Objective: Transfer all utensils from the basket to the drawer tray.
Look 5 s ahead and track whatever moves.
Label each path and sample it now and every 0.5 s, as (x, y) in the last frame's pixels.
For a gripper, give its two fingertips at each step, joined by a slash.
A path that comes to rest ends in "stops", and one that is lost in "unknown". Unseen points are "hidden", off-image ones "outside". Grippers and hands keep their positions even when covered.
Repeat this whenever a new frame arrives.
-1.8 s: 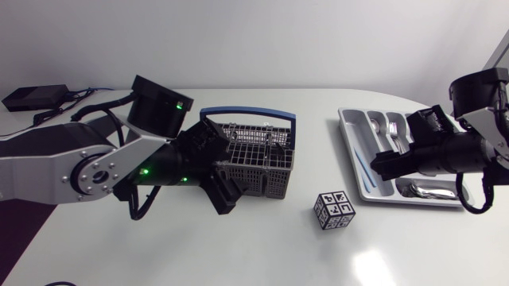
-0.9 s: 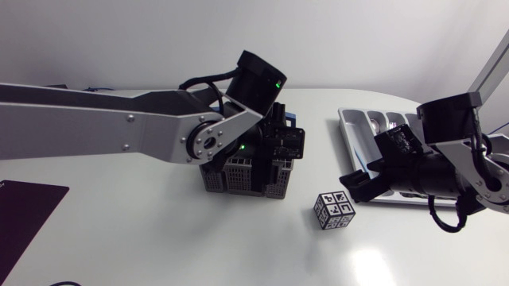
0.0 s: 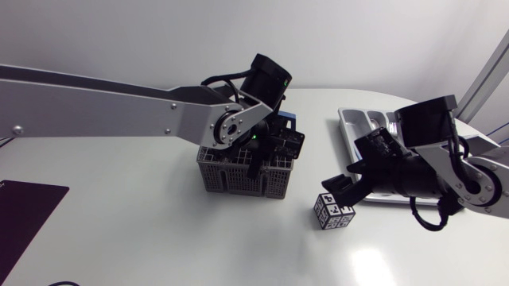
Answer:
small metal spoon: hidden hidden hidden hidden (283, 145) (285, 139) (290, 139) (304, 150) hidden hidden hidden
robot's left gripper: (284, 137)/(282, 144) (282, 141)/(282, 141) (282, 141)/(282, 141) (284, 134)/(284, 134) (284, 112)/(284, 112) (286, 111)/(286, 111) (282, 111)/(282, 111) (286, 130)/(286, 130) (287, 138)/(287, 138) (287, 139)/(287, 139) (281, 134)/(291, 142)
robot's right gripper: (321, 186)/(348, 171) (309, 190)/(335, 174) (307, 191)/(333, 174) (306, 192)/(333, 174) (305, 192)/(331, 174) (306, 193)/(333, 174) (302, 187)/(331, 163) (291, 171)/(322, 141) (289, 162)/(311, 139) (295, 154)/(301, 148) (299, 152)/(299, 152)

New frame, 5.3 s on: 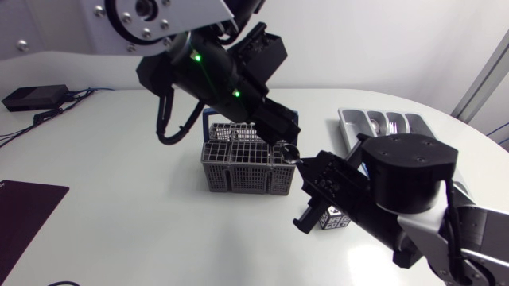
small metal spoon: (308, 166) (346, 176) (386, 184) (426, 191) (426, 191) (426, 191) (426, 191) (426, 191) (426, 191) (426, 191) hidden
robot's left gripper: (269, 122)/(290, 137) (226, 66)/(263, 81) (208, 89)/(242, 106) (187, 98)/(222, 115) (174, 108)/(209, 125) (169, 115)/(204, 132) (160, 128)/(193, 146) (153, 148)/(185, 166) (141, 152)/(174, 171) stops
robot's right gripper: (297, 162)/(298, 162) (322, 185)/(322, 184) (373, 186)/(373, 186) (414, 196)/(414, 196) (418, 191)/(418, 189) (425, 186)/(426, 171) (396, 174)/(403, 153) (316, 177)/(326, 153) (293, 172)/(305, 151) (287, 174)/(299, 152) (289, 181)/(302, 157)

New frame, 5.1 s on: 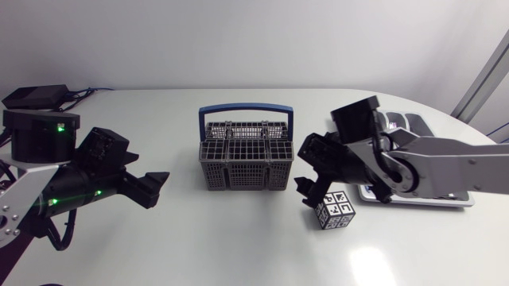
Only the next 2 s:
robot's left gripper: (138, 155)/(171, 175) (122, 159)/(157, 174) (99, 163)/(138, 174) (81, 170)/(123, 179) (71, 177)/(114, 181)
robot's right gripper: (296, 182)/(311, 155) (353, 158)/(386, 129) (401, 153)/(449, 132) (403, 166)/(454, 156) (400, 176)/(446, 176)

